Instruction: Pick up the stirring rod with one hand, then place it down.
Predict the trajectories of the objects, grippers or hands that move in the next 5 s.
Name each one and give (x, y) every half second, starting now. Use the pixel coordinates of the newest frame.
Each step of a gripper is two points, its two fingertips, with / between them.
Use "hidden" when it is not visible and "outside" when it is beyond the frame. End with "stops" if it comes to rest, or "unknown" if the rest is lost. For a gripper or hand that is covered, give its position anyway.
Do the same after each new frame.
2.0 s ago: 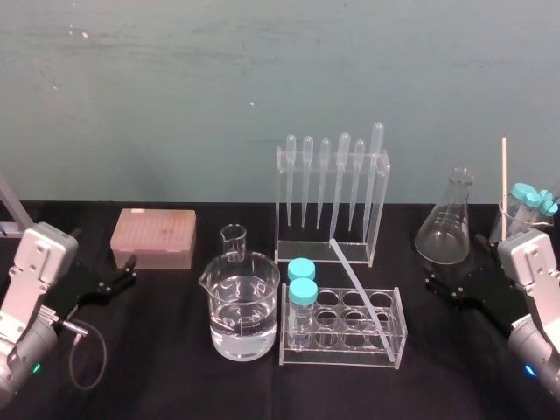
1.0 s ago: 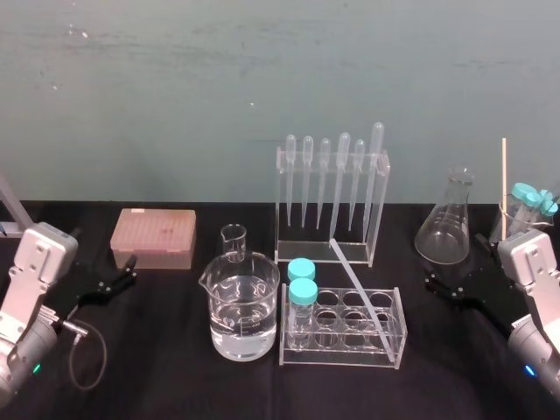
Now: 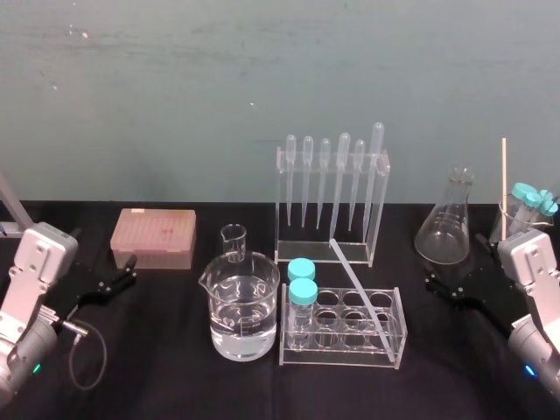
translucent white stirring rod: (363, 300) (363, 300) (363, 300) (363, 300) (363, 300) (363, 300) (363, 300) (365, 298) (367, 276) (370, 253) (380, 239)
robot's right gripper: (425, 262)/(473, 238) (428, 259)/(476, 235) (380, 239)/(429, 198) (337, 257)/(370, 225) (324, 274)/(352, 250) (324, 275)/(353, 251) (328, 270)/(348, 254) (337, 265)/(343, 260) (340, 264)/(343, 262) (350, 201)/(353, 199) (374, 181)/(377, 178)

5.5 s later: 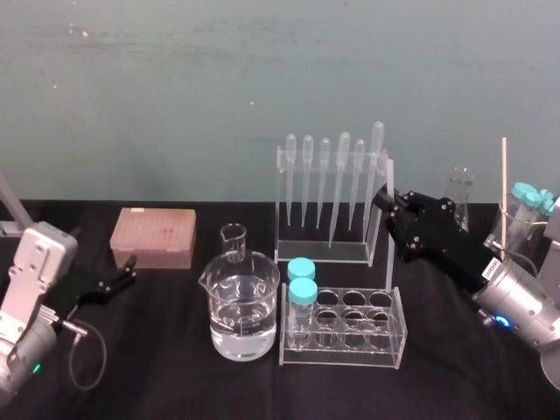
translucent white stirring rod: (390, 226) (390, 225) (389, 225) (389, 225) (389, 225) (389, 225) (389, 225) (388, 226) (381, 247) (373, 268) (367, 291)
robot's right gripper: (377, 192)/(380, 189) (376, 191)/(379, 188) (376, 191)/(379, 188) (376, 191)/(379, 188) (376, 191)/(379, 188) (376, 191)/(379, 188) (376, 191)/(379, 188) (375, 192)/(378, 189) (365, 211)/(368, 208) (354, 233)/(357, 230) (343, 259)/(346, 255)

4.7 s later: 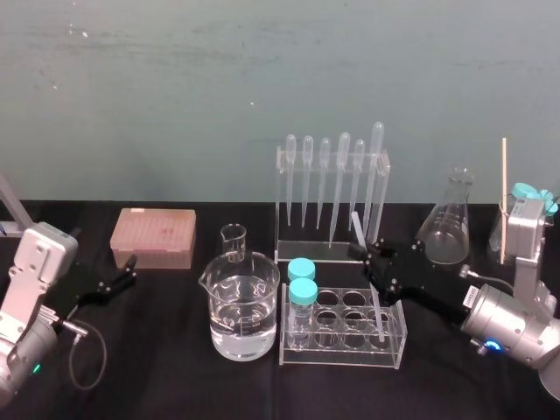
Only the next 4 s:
translucent white stirring rod: (370, 276) (367, 293) (369, 298) stops
robot's right gripper: (350, 244)/(352, 241) (343, 266)/(345, 263) (343, 266)/(345, 263) (335, 270)/(347, 255) (329, 277)/(352, 246) (380, 204)/(414, 179) (409, 251)/(446, 241) (409, 246)/(446, 235) (409, 244)/(446, 233)

